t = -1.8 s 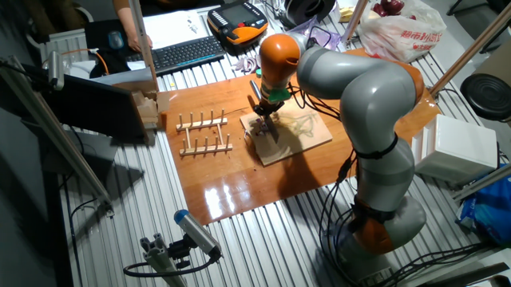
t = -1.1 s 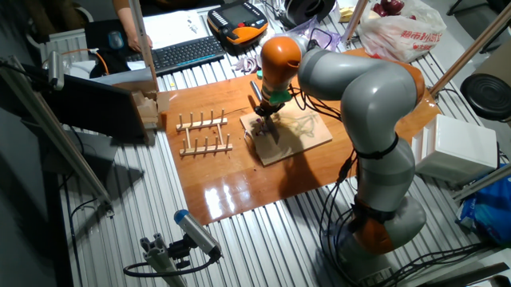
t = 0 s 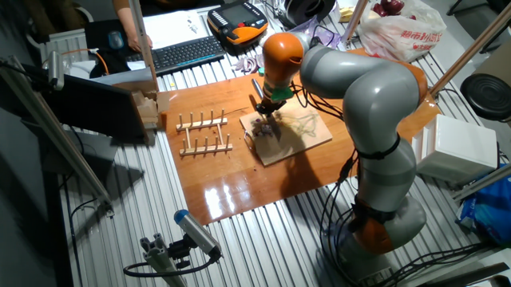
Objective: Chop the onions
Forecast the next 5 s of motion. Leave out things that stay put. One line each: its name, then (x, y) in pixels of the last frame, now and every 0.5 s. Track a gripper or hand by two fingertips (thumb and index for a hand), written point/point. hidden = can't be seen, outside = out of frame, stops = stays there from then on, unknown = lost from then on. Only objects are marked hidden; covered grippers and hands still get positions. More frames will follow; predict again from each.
steel kitchen knife: (267, 113) (268, 112) (268, 116) (269, 117) (271, 117) (271, 117) (271, 118) (270, 118) (270, 119) (271, 121) (272, 124)
gripper: (266, 115)/(266, 115) (268, 115)/(268, 115) (266, 119)/(266, 119) (267, 120)/(268, 120) (270, 121)/(270, 121) (269, 121)/(270, 121) (269, 122)/(270, 121) (270, 122)/(270, 122) (270, 122)/(270, 122) (271, 129)/(271, 129) (271, 129)/(271, 129)

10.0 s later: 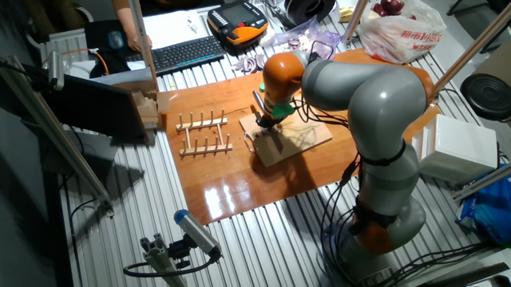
steel kitchen knife: (267, 124) (267, 124) (267, 125) (268, 124) (276, 114) (276, 112) (278, 110) (280, 108) (283, 106) stops
human hand: (147, 46)/(141, 52) (147, 46)/(141, 52) (147, 46)/(141, 52) (147, 46)/(141, 52) (147, 46)/(141, 52) (147, 46)/(141, 52) (147, 46)/(141, 52) (150, 42)/(143, 48) (196, 56)/(197, 65) (259, 82)/(268, 93) (275, 100)/(277, 110)
gripper: (267, 128)/(267, 128) (266, 128)/(266, 128) (264, 131)/(264, 131) (267, 128)/(267, 128) (274, 118)/(275, 118) (275, 117)/(275, 117) (275, 115)/(276, 115) (276, 113)/(277, 113) (277, 112)/(278, 112) (280, 108)/(281, 108) (281, 108)/(281, 108)

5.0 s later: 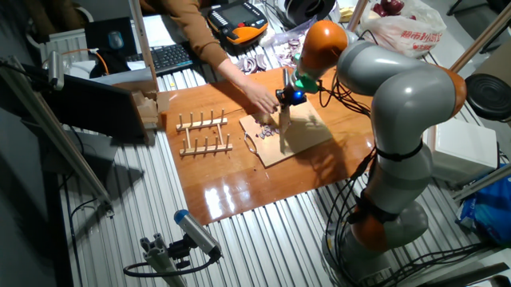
human hand: (275, 100)/(277, 110) (271, 103)/(270, 111) (267, 106)/(264, 111) (256, 94)/(252, 99) (242, 73)/(237, 79) (250, 69)/(246, 76) (264, 70)/(262, 78) (277, 89)/(278, 98) (278, 89)/(279, 98) (261, 77)/(262, 85) (194, 22)/(192, 31)

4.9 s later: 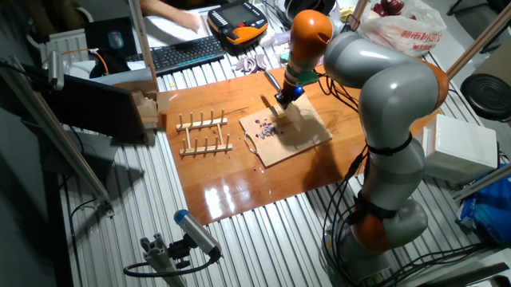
steel kitchen knife: (286, 105) (285, 106) (285, 107) (285, 107) (286, 107) (281, 104) (269, 99) (257, 101) (243, 107) (228, 113) (227, 114)
human hand: (199, 22)/(197, 32) (174, 21)/(172, 30) (148, 20)/(147, 28) stops
gripper: (282, 108)/(282, 108) (280, 110)/(280, 110) (279, 111)/(280, 111) (279, 111)/(280, 111) (279, 110)/(279, 110) (275, 107)/(275, 107) (264, 102)/(264, 102) (252, 108)/(253, 108) (241, 115)/(241, 115) (227, 117)/(228, 117) (226, 118)/(226, 118)

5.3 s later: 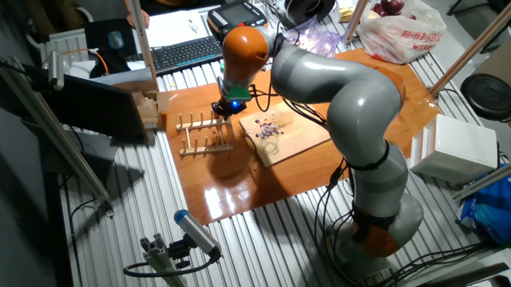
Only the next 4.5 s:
steel kitchen knife: (226, 115) (224, 118) (222, 120) (225, 120) (226, 121) (226, 123) (226, 124) (225, 125) stops

